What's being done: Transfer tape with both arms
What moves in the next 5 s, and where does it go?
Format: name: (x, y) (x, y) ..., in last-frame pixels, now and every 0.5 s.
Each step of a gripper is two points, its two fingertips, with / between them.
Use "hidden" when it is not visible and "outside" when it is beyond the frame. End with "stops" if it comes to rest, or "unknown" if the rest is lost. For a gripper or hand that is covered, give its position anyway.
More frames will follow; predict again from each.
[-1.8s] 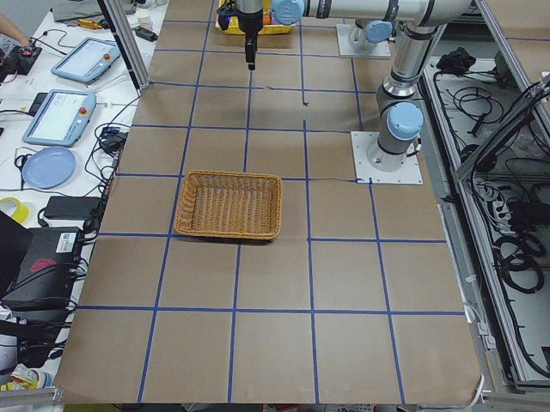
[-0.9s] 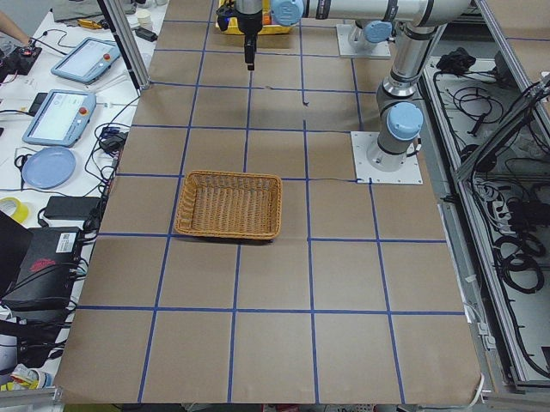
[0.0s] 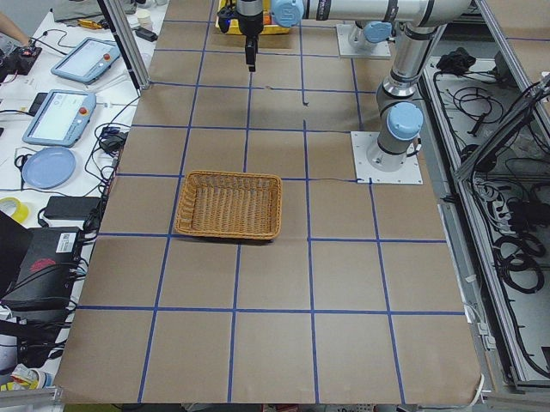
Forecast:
yellow tape roll: hidden hidden hidden hidden hidden hidden hidden hidden hidden (244, 51) (250, 64)
robot's right gripper: outside outside outside outside (241, 2)/outside (242, 14)/(246, 5) (243, 13)/(245, 8) (243, 3)/(244, 1) outside (235, 35)/(238, 33) (251, 78)/(254, 76)

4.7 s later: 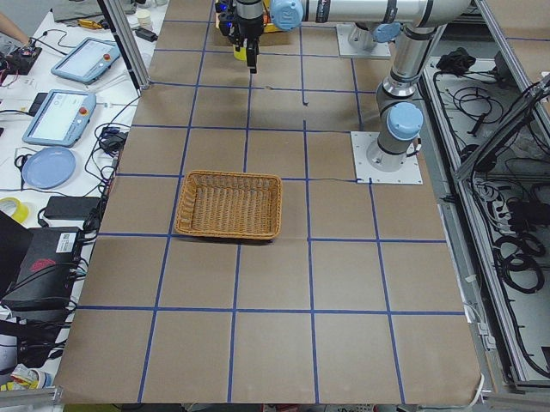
yellow tape roll: (244, 51) (253, 71) (262, 92) (265, 99) (265, 99) (265, 99) (265, 99) (265, 100) (264, 101) (256, 102) (246, 118)
robot's left gripper: (254, 73)/(256, 56) (254, 74)/(255, 57) (254, 75)/(256, 58) (256, 77)/(258, 59) (264, 78)/(265, 59) (263, 93)/(264, 75) (257, 105)/(258, 88) (257, 106)/(258, 89) (261, 110)/(262, 95) (258, 107)/(259, 103) (239, 121)/(240, 118)
robot's right gripper: (238, 51)/(241, 49) (256, 87)/(259, 85) (261, 95)/(264, 92) (246, 57)/(253, 51) (244, 3)/outside outside outside outside stops

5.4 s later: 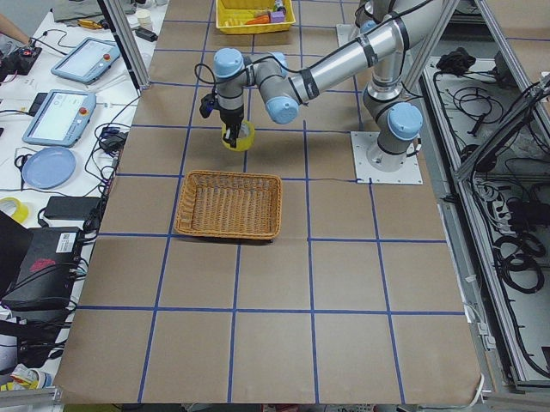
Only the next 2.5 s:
yellow tape roll: (238, 136) (243, 185) (236, 196) (229, 207) stops
robot's left gripper: (234, 148)/(235, 144) (237, 200)/(239, 195) (224, 220)/(227, 215) (218, 213)/(223, 199) (218, 170)/(224, 150) (234, 102)/(235, 83)

